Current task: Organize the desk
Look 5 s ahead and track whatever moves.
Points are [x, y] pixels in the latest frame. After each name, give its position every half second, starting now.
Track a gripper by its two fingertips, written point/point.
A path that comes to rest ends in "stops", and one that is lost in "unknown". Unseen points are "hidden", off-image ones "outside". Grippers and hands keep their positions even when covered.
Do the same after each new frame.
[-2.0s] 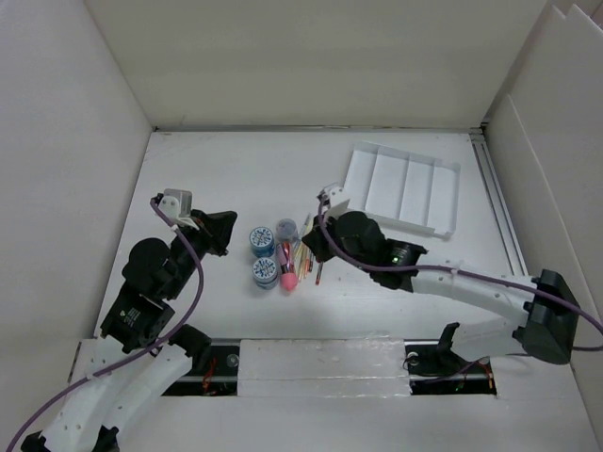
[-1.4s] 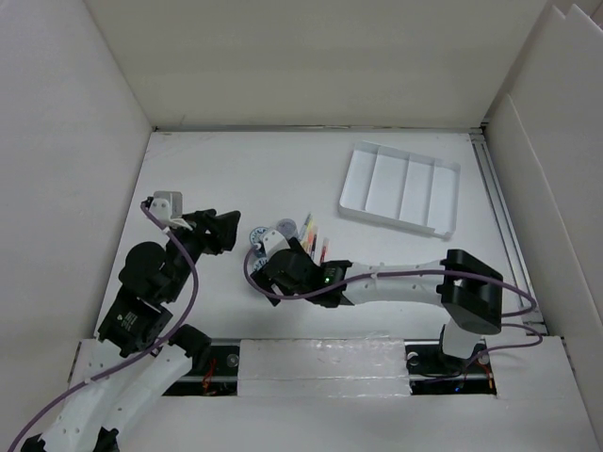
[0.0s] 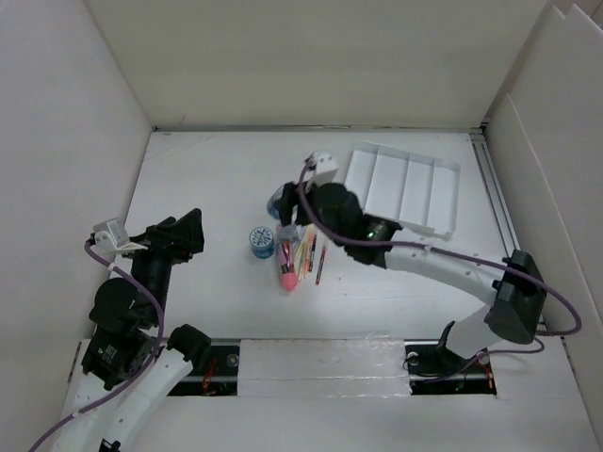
blue jar with patterned lid: [280, 203] [354, 152] [360, 158] [361, 167] [361, 169] [361, 169] [361, 169] [361, 169] [361, 169] hidden hidden
blue jar with patterned lid: [262, 242] [262, 242] [262, 242] [262, 242] [262, 242] [262, 242] [262, 242] [267, 226] [271, 211] [355, 172] [357, 183]
robot's left gripper: [173, 215]/[198, 208] [175, 215]/[200, 208] [177, 215]/[202, 208] [182, 214]/[207, 208] [187, 213]/[209, 208] [199, 212]/[213, 212] [200, 212]/[215, 211] stops
robot's right gripper: [275, 202]/[298, 195] [348, 142]/[369, 147] [359, 148]/[378, 154] [356, 155]/[380, 162] [331, 161]/[332, 161] [262, 234]/[288, 221] [252, 243]/[277, 229] [249, 243]/[268, 232] [262, 207]/[284, 200] [354, 162]/[375, 166] [353, 173]/[373, 178]

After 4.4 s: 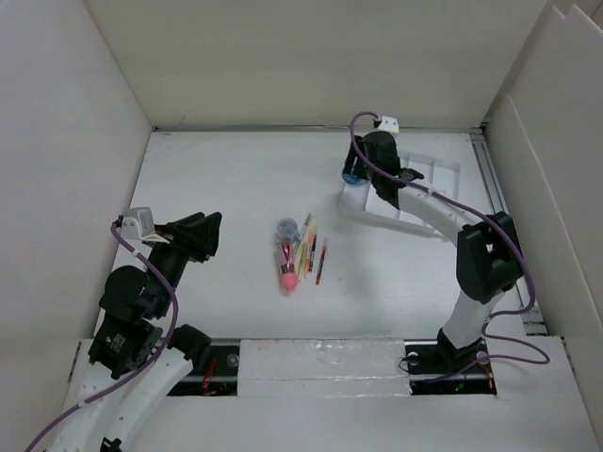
blue jar with patterned lid: [355, 170] [357, 182] [356, 188] stops
pink-capped tube of markers: [286, 266] [286, 266] [286, 266] [286, 266] [286, 266] [286, 266] [287, 256] [333, 210] [399, 182] [414, 185] [417, 194]
robot's right gripper: [345, 161]/[366, 165] [354, 170]/[373, 175] [348, 175]/[372, 180] [312, 208]/[312, 208] [278, 268]/[297, 263] [282, 272]/[296, 269] [280, 268]/[294, 264] [325, 208]/[339, 210] [406, 185]/[417, 193] [407, 186]/[416, 194] [408, 180]/[422, 194]

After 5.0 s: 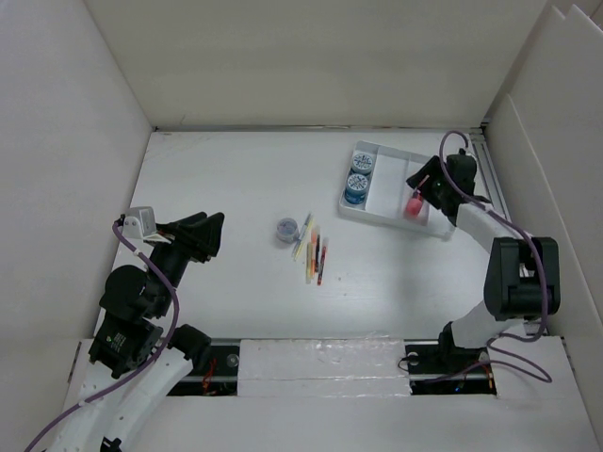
small clear jar of clips: [286, 231] [286, 231] hidden hidden hidden hidden hidden [452, 201] [444, 208] stops
robot's left gripper: [206, 211]/[221, 212] [204, 211]/[220, 211] [204, 211]/[221, 211] [205, 211]/[221, 212] [206, 212]/[222, 212] [204, 212]/[220, 213] [203, 213]/[219, 214] [203, 213]/[219, 214] [202, 214]/[218, 215] [206, 214]/[221, 216] [237, 214]/[248, 218]
robot's right gripper: [407, 180]/[421, 193] [312, 213]/[331, 211] [281, 229]/[306, 220] [281, 228]/[300, 221] [279, 217]/[296, 210] [397, 157]/[413, 166] [457, 188]/[466, 205] [450, 190]/[460, 205] [439, 198]/[454, 215] [414, 182]/[415, 183] [323, 237]/[330, 238]

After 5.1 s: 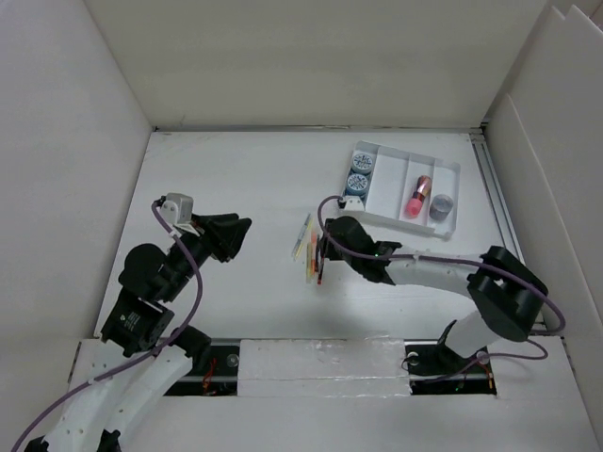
red pen: [321, 263] [321, 263] [321, 262] [329, 254] [367, 213] [386, 195] [390, 191] [394, 196] stops
robot's left gripper: [239, 214]/[250, 218] [249, 216]/[260, 219] [265, 237]/[277, 239] [259, 238]/[273, 241] [261, 245]/[276, 250] [274, 249]/[288, 255] stops
robot's right gripper: [320, 241]/[329, 241] [322, 247]/[330, 247] [321, 251]/[323, 251] [325, 246]/[325, 246] [367, 202]/[367, 202] [401, 177]/[401, 177] [393, 173]/[399, 176] [335, 197]/[335, 197] [316, 231]/[323, 231] [314, 238]/[321, 238] [314, 235]/[318, 235]

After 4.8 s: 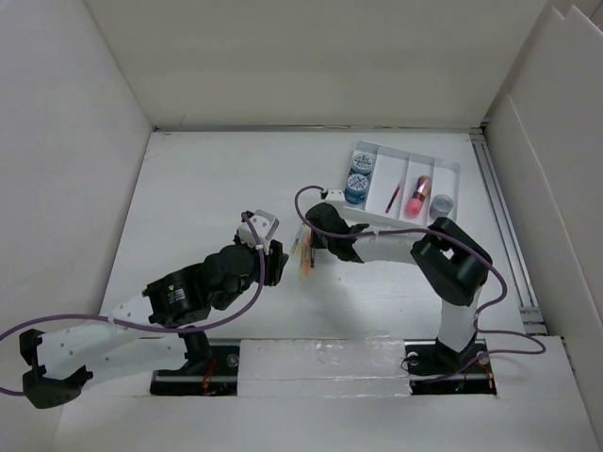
black pen: [313, 247] [315, 246] [330, 240] [378, 204] [388, 186] hidden [373, 188] stops
orange-pink highlighter: [308, 254] [309, 254] [310, 254] [310, 254] [310, 254] [310, 254] [310, 254] [311, 254] [316, 250] [330, 243] [390, 178]
robot's right gripper: [313, 235]/[319, 235] [316, 233]/[317, 233] [323, 228]/[324, 228] [387, 185]/[388, 186] [388, 170]/[396, 175] [326, 211]/[326, 211] [309, 242]/[314, 242] [309, 241]/[314, 241] [314, 242]/[315, 242] [329, 226]/[330, 226] [392, 167]/[393, 167]

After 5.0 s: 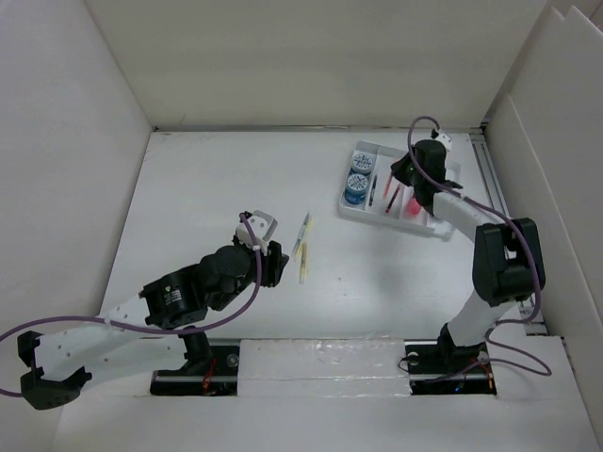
orange-pink highlighter: [391, 178] [390, 186] [386, 193] [386, 193] [386, 193] [386, 193] [386, 193] [386, 193] [387, 193] hidden [388, 193]
amber highlighter: [303, 263] [303, 263] [303, 263] [303, 263] [303, 263] [307, 258] [322, 248] [370, 208] [385, 187] hidden [385, 191]
robot's right gripper: [392, 167]/[393, 167] [392, 163]/[398, 168] [355, 183]/[355, 183] [299, 243]/[310, 242] [302, 253]/[311, 252] [303, 254]/[307, 253] [313, 249]/[315, 249] [367, 195]/[368, 196] [387, 174]/[396, 180] [345, 193]/[345, 193] [301, 237]/[310, 236]

